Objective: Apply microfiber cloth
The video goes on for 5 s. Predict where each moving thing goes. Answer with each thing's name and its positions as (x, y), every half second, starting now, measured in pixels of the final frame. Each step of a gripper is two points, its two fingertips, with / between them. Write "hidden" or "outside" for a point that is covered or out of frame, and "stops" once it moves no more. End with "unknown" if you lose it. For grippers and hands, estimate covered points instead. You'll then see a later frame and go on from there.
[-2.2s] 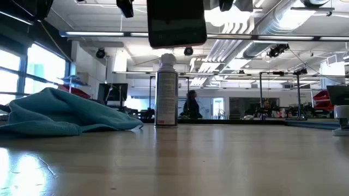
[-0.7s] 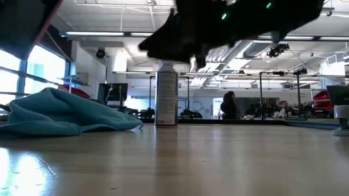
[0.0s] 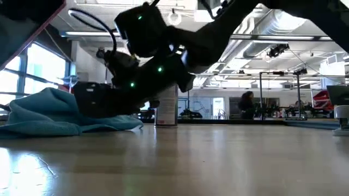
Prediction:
blue microfiber cloth: (63, 115) (113, 102) (163, 89) (240, 78) (242, 87) (226, 91) (205, 110) (191, 125) (189, 123) (179, 100) (170, 77)
smartphone in pink case: (22, 22) hidden hidden (149, 10) (189, 29) (173, 22) (138, 60) (119, 91) (121, 92) (118, 91) (116, 89)
left gripper: outside outside outside outside (187, 23)/(184, 28) (170, 10)/(169, 18) (148, 39)/(143, 49) (135, 62)/(128, 73) (137, 61)/(132, 73) stops
right gripper: (72, 90)/(81, 112) (127, 57)/(135, 71) (182, 25)/(190, 30) outside (194, 8)/(202, 8) (180, 4)/(190, 4) (193, 42)/(204, 44) (192, 77)/(204, 81) (163, 83)/(175, 87) (157, 58)/(168, 60) (151, 32)/(161, 33)

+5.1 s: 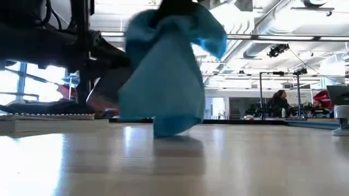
blue microfiber cloth: (168, 72) (144, 75) (166, 33) (173, 36) (182, 29) (177, 34) (191, 32) (166, 41) (199, 32) (161, 48) (167, 44)
smartphone in pink case: (116, 89) (136, 46) (141, 17) (112, 6) (123, 11) (137, 25) (130, 19) (139, 27) (132, 12) (145, 14) (150, 16)
left gripper: (137, 61)/(132, 73) (152, 35)/(150, 45) (150, 12)/(148, 22) (145, 3)/(148, 8) (148, 3)/(149, 13) (149, 7)/(148, 18) (150, 4)/(150, 13) (149, 10)/(149, 21) (153, 3)/(153, 14) (155, 9)/(155, 21) (154, 11)/(154, 24)
right gripper: (150, 27)/(159, 27) (119, 35)/(130, 37) (128, 8)/(137, 9) outside outside (155, 8)/(165, 9) outside (144, 10)/(154, 11) outside (139, 1)/(148, 2) (141, 3)/(150, 4)

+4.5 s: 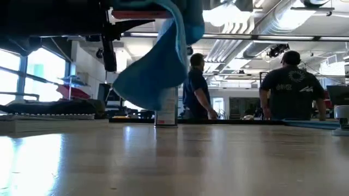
blue microfiber cloth: (161, 48) (167, 44) (174, 39) (177, 40) (176, 52) (190, 30) (186, 30) (174, 32) (161, 34) (153, 30) (141, 15)
smartphone in pink case: (145, 14) (150, 16) (154, 18) (157, 17) (152, 5) (150, 1) hidden hidden hidden hidden hidden
left gripper: (155, 9)/(155, 21) (154, 11)/(154, 24) (153, 14)/(153, 27) (152, 13)/(152, 25) (148, 1)/(148, 10) (139, 0)/(141, 3) (141, 0)/(142, 3) outside outside outside outside
right gripper: (139, 1)/(148, 2) (141, 3)/(150, 4) (143, 5)/(152, 6) (144, 6)/(153, 7) (141, 4)/(151, 7) outside outside outside outside outside outside

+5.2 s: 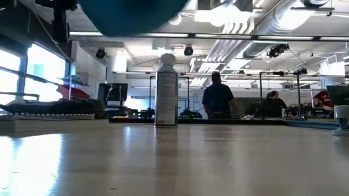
blue microfiber cloth: (133, 8) (124, 23) (118, 13) (121, 16) (128, 29) (129, 14) (134, 8) (140, 13) (142, 21) (145, 29) (154, 31)
smartphone in pink case: hidden hidden hidden hidden hidden hidden hidden hidden (105, 8) (97, 2) (100, 4)

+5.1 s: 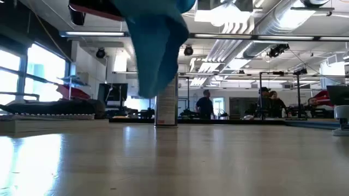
blue microfiber cloth: (156, 32) (158, 19) (215, 54) (182, 68) (170, 74) (168, 68) (166, 61) (159, 59) (141, 50) (122, 48) (112, 39)
smartphone in pink case: (101, 4) (107, 34) (131, 68) (143, 79) (124, 58) (124, 42) (124, 26) (116, 16) (109, 7) hidden hidden
left gripper: outside (123, 3)/(119, 11) (146, 58)/(140, 67) (154, 76)/(151, 88) (135, 53)/(138, 67) (134, 31)/(135, 43) (134, 9)/(131, 19) (124, 0)/(120, 7) outside outside outside
right gripper: outside outside (197, 24)/(205, 27) (153, 30)/(162, 32) (123, 26)/(132, 28) (136, 18)/(144, 21) (149, 11)/(157, 14) (153, 10)/(159, 13) outside outside outside

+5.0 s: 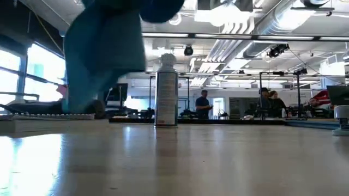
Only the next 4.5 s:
blue microfiber cloth: (112, 39) (135, 23) (121, 47) (156, 72) (123, 84) (93, 107) (101, 121) stops
right gripper: outside outside (112, 4)/(121, 7) (138, 20)/(147, 23) (103, 30)/(120, 31) outside outside outside outside outside

